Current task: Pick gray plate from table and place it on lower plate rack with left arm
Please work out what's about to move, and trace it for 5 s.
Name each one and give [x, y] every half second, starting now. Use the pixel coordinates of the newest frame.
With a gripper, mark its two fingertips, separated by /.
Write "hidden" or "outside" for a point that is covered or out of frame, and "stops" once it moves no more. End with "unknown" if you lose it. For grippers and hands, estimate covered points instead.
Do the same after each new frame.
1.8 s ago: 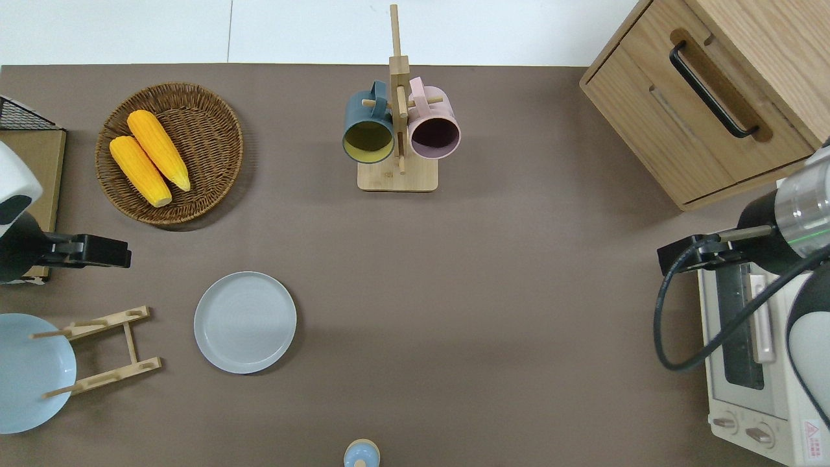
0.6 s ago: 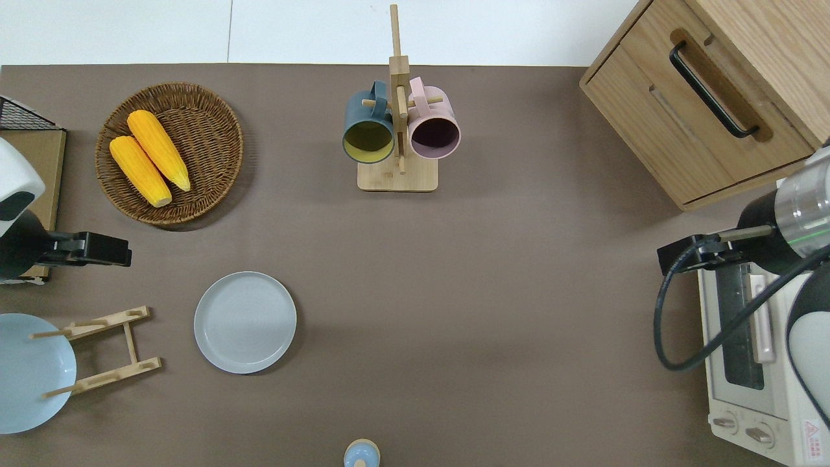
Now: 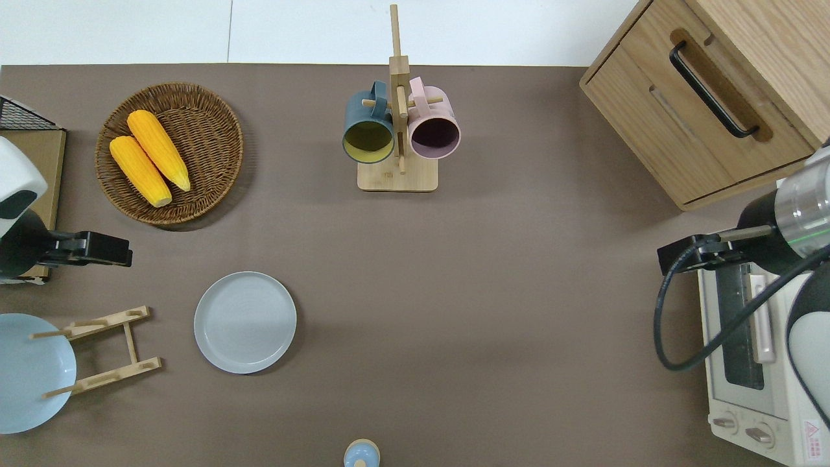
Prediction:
robot's left gripper: [128, 259]/[60, 260] [129, 259]/[61, 260] [134, 264]/[68, 265] [150, 269]/[88, 270] [171, 287]/[115, 289] [191, 305]/[140, 309] [204, 315]/[156, 318] [215, 325]/[168, 327] [218, 327]/[174, 329] [206, 327]/[192, 328] [201, 325]/[199, 325]

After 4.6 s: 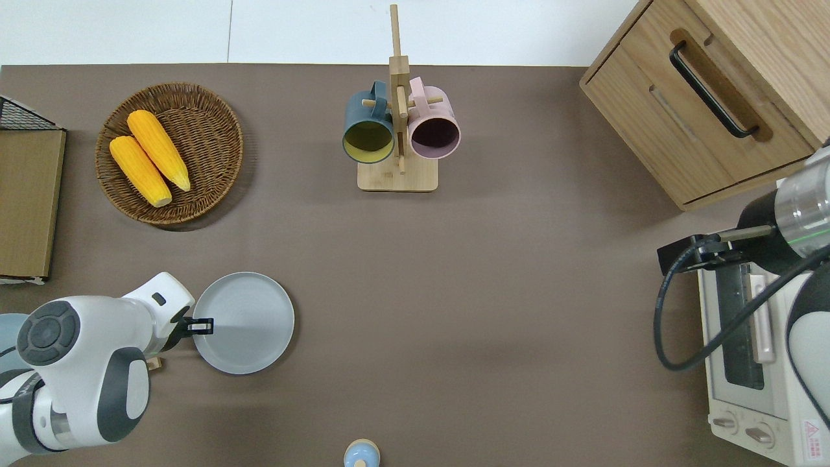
gray plate: [244, 323] [237, 314] [230, 305] [221, 297] [206, 293] [167, 307] [126, 324] [90, 339] [79, 346] [74, 352] [82, 352]
robot's left gripper: [203, 327]/[196, 327] [200, 324]/[199, 324] [188, 309]/[186, 309] [164, 295]/[162, 296] [144, 291]/[141, 291] [105, 303]/[102, 303] [53, 316]/[50, 315] [13, 332]/[10, 332] outside [16, 347]/[13, 347] [26, 345]/[23, 345]

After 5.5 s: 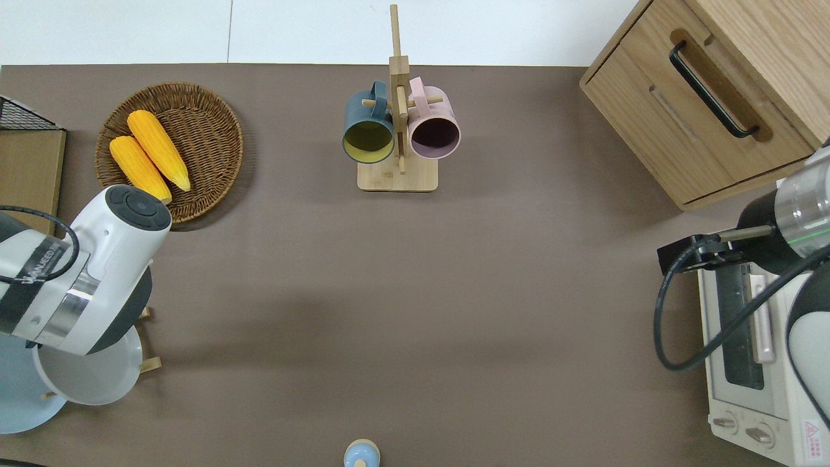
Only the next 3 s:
robot's left gripper: [34, 344]/[29, 344] [60, 344]/[3, 341] [78, 341]/[5, 336] [111, 322]/[37, 323] [146, 288]/[75, 298] [148, 265]/[78, 270] [151, 247]/[84, 247]

